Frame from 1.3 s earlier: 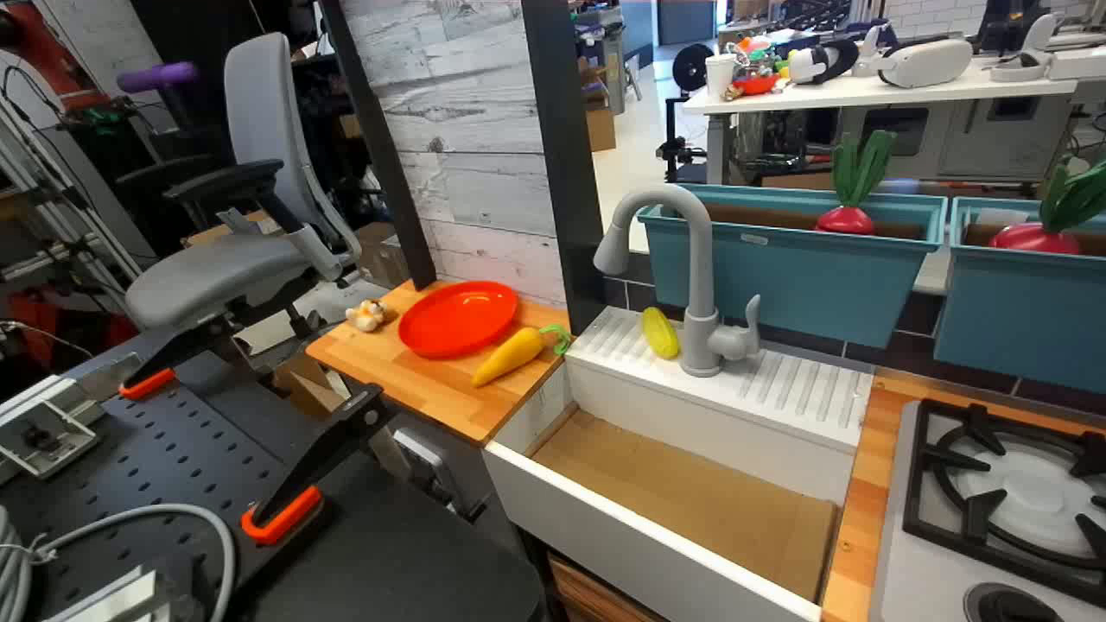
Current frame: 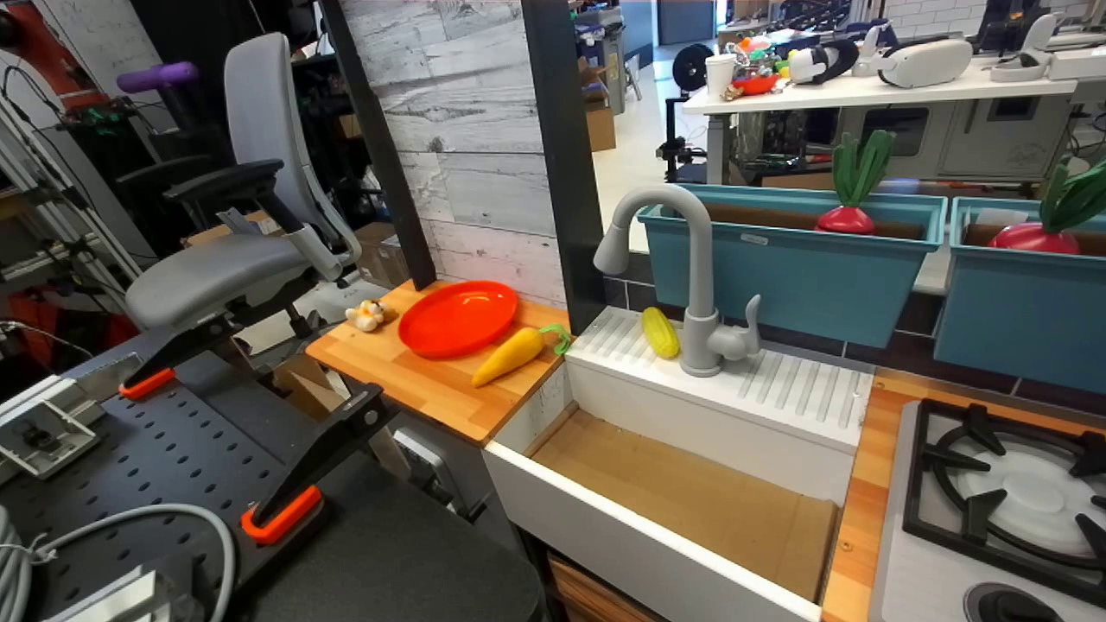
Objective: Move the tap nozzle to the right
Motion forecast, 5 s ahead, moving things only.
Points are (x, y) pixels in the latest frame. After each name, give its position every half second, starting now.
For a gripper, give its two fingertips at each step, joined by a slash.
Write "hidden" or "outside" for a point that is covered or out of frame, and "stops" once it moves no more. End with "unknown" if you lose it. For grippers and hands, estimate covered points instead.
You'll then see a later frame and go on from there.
black robot gripper: outside outside outside outside outside outside (517, 148)/(497, 134) (556, 181)/(544, 170) (594, 214)/(591, 206) (609, 226)/(607, 220) (614, 231)/(612, 224)

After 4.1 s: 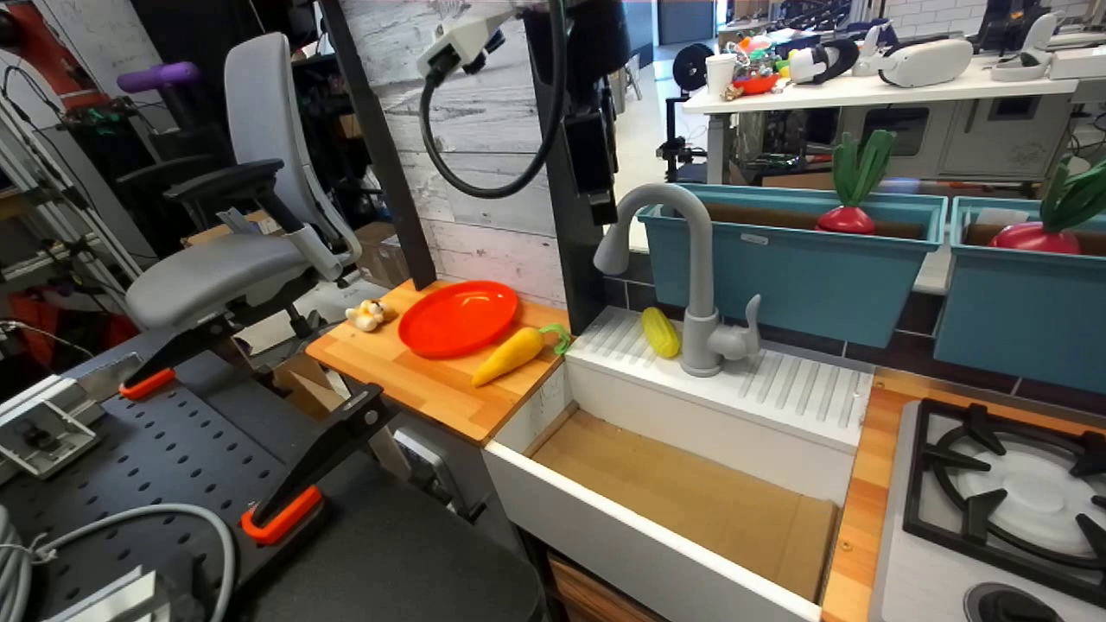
black robot gripper: (605, 223)/(603, 216) (610, 228)/(608, 221) (616, 233)/(613, 226) (621, 239)/(617, 232) (625, 249)/(618, 244) (633, 254)/(624, 251) (643, 263)/(631, 257) (653, 259)/(623, 246) (668, 214)/(612, 199) (683, 169)/(601, 152) (695, 136)/(593, 117)

